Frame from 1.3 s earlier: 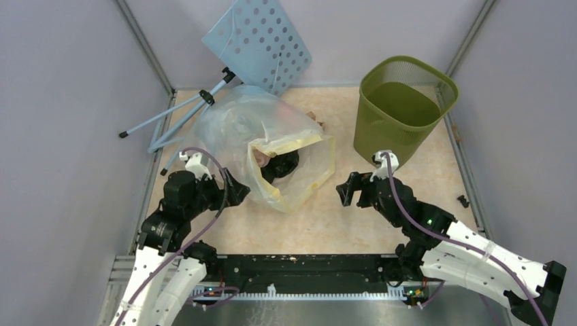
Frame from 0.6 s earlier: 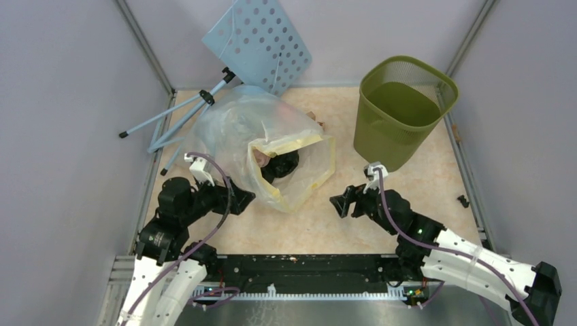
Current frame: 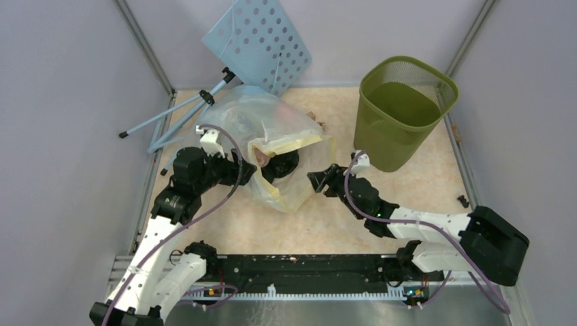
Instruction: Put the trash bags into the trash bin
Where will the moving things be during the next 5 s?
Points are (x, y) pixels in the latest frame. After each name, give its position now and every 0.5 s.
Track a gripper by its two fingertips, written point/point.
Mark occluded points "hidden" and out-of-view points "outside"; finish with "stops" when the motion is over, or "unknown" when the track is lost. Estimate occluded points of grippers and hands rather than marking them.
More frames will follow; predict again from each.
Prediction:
red plastic trash bag: (275, 123) (277, 123) (278, 122) (279, 122) (282, 140) (304, 147) (326, 163) (348, 180) (356, 189) (347, 192) (345, 192)
black trash bag: (280, 166) (280, 166) (280, 166) (280, 166) (281, 166) (280, 165) (281, 165) (282, 165) (281, 162) (276, 155) (275, 152)
robot's left gripper: (236, 163)/(256, 166) (236, 137)/(255, 145) (242, 126)/(264, 139) (255, 131)/(273, 145) (257, 132)/(275, 143) (245, 131)/(266, 132) (247, 133)/(268, 133) (279, 138)/(285, 141) (309, 160)/(309, 160) (263, 143)/(263, 143) (283, 142)/(292, 143)
robot's right gripper: (309, 172)/(321, 174) (298, 140)/(305, 150) (292, 123)/(298, 133) (295, 127)/(295, 127) (301, 134)/(301, 134) (338, 139)/(338, 139) (380, 146)/(380, 146) (369, 177)/(369, 177) (368, 179)/(368, 179) (356, 184)/(356, 184) (336, 184)/(336, 184)

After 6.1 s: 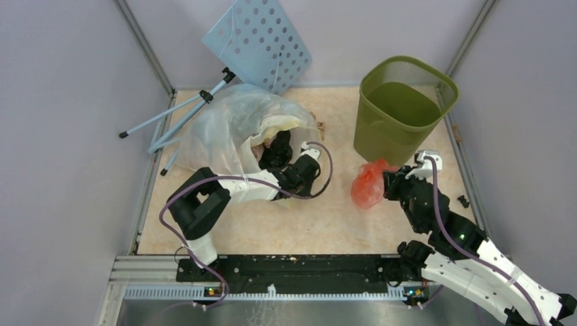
red plastic trash bag: (370, 185) (348, 187) (323, 189) (322, 202) (329, 206) (332, 205) (333, 204) (333, 204) (334, 205) (334, 199) (333, 186)
large clear plastic bag with yellow rim: (246, 138) (245, 142) (243, 148) (242, 150) (240, 149) (239, 148) (241, 149) (242, 150) (243, 151) stops
black trash bag: (276, 151) (274, 156) (272, 161) (271, 166) (271, 165) (270, 164) (269, 165) stops
robot's left gripper: (306, 188)/(306, 188) (250, 167)/(250, 167) (278, 162)/(286, 164) (284, 173)/(295, 181) (300, 197)/(311, 208) (299, 195)/(311, 204) (323, 179)/(331, 186) (331, 177)/(339, 187) (336, 189)/(336, 189) (311, 156)/(311, 156) (287, 144)/(287, 144)
robot's right gripper: (384, 170)/(384, 170) (344, 179)/(344, 179) (329, 166)/(329, 166) (339, 178)/(360, 176) (351, 193)/(368, 193) (348, 213)/(359, 217) (346, 213)/(350, 215) (350, 212)/(350, 212) (353, 211)/(353, 211) (367, 204)/(367, 204) (380, 203)/(380, 203)

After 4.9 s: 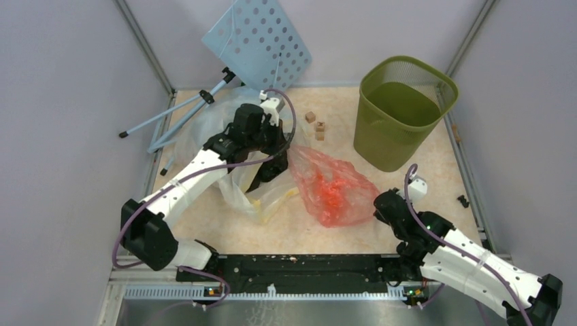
red plastic trash bag: (333, 187) (333, 185) (359, 123) (366, 134) (365, 170) (367, 191) (366, 203) (361, 201) (351, 182) (339, 144) (347, 101)
robot's left gripper: (289, 146)/(289, 146) (300, 156)/(300, 156) (293, 79)/(293, 79) (298, 163)/(304, 165) (305, 135)/(317, 144) (345, 139)/(355, 155) (363, 161)/(367, 174) (365, 186)/(365, 188) (337, 148)/(337, 148) (323, 120)/(323, 120) (290, 65)/(290, 65)
robot's right gripper: (379, 204)/(379, 204) (366, 192)/(366, 192) (380, 113)/(380, 113) (374, 178)/(374, 178) (380, 179)/(380, 179) (363, 198)/(363, 198) (358, 206)/(358, 206) (357, 206)/(357, 206) (357, 207)/(357, 207) (358, 183)/(358, 183) (388, 128)/(388, 128)

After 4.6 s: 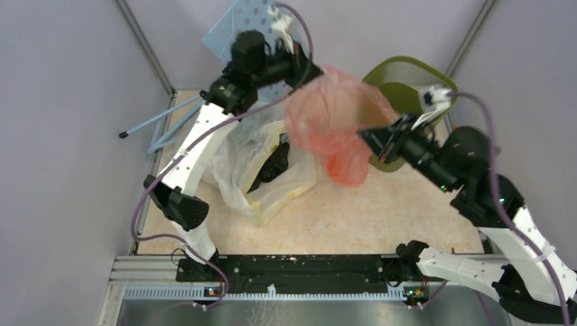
red plastic trash bag: (336, 122) (351, 93) (345, 173) (333, 165) (328, 161) (317, 160) (308, 179) (303, 181) (308, 176) (318, 183) (322, 185)
robot's left gripper: (323, 69)/(323, 69) (316, 125)/(316, 125) (326, 134)/(326, 134) (303, 137)/(303, 137) (296, 105)/(296, 105) (297, 112)/(297, 112) (308, 121)/(308, 121) (309, 121)/(309, 121) (305, 119)/(305, 119) stops
robot's right gripper: (359, 128)/(359, 128) (360, 183)/(360, 183) (375, 169)/(375, 169) (373, 173)/(373, 173) (396, 154)/(396, 154) (353, 179)/(368, 172) (331, 177)/(350, 163) (306, 167)/(331, 160) (336, 160)/(357, 157) (347, 168)/(374, 160) (327, 179)/(352, 168)

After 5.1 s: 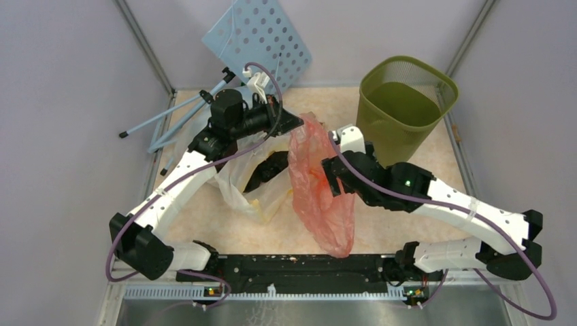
red plastic trash bag: (322, 185) (329, 185) (322, 160) (314, 121) (335, 63) (371, 61) (384, 69) (395, 79) (401, 90) (404, 99) (401, 102)
robot's left gripper: (303, 121)/(303, 121) (302, 123)/(302, 123) (304, 116)/(304, 116) (299, 66)/(299, 66) (305, 25)/(305, 25) (340, 32)/(340, 32) (368, 26)/(368, 26) (374, 36)/(374, 36) (375, 42)/(375, 42) (384, 57)/(384, 57) (382, 61)/(382, 61)
robot's right gripper: (333, 177)/(357, 166) (360, 170)/(373, 165) (353, 144)/(353, 144) (357, 69)/(357, 69) outside outside (482, 11)/(482, 11) (461, 36)/(487, 43) (438, 80)/(463, 91) (449, 98)/(468, 111) (434, 112)/(442, 119)

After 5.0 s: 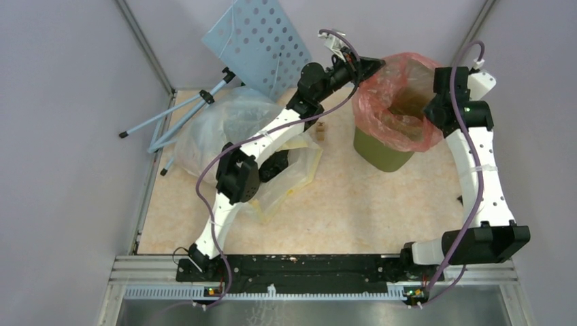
red plastic trash bag: (401, 102) (394, 109) (365, 122) (342, 137) (348, 131) (351, 101) (345, 98) (335, 112) (328, 124) (326, 133) (324, 141)
large clear plastic bag with yellow rim: (251, 156) (251, 156) (248, 155) (239, 154) stops
green trash bin: (401, 113) (391, 117) (357, 137) (328, 151) stops
robot's left gripper: (382, 61)/(382, 61) (375, 67)/(375, 67) (345, 62)/(345, 62) (321, 81)/(321, 81) (319, 73)/(319, 73) (310, 32)/(310, 32) (303, 52)/(303, 52) (291, 75)/(291, 75) (285, 83)/(285, 83) (285, 93)/(285, 93) (277, 113)/(277, 113)
robot's right gripper: (434, 113)/(441, 119) (432, 128)/(432, 128) (399, 139)/(399, 139) (371, 146)/(384, 151) (388, 123)/(394, 125) (405, 88)/(405, 88) (396, 75)/(396, 75) (382, 104)/(382, 104) (369, 108)/(391, 109) (366, 148)/(386, 146) (368, 173)/(383, 171)

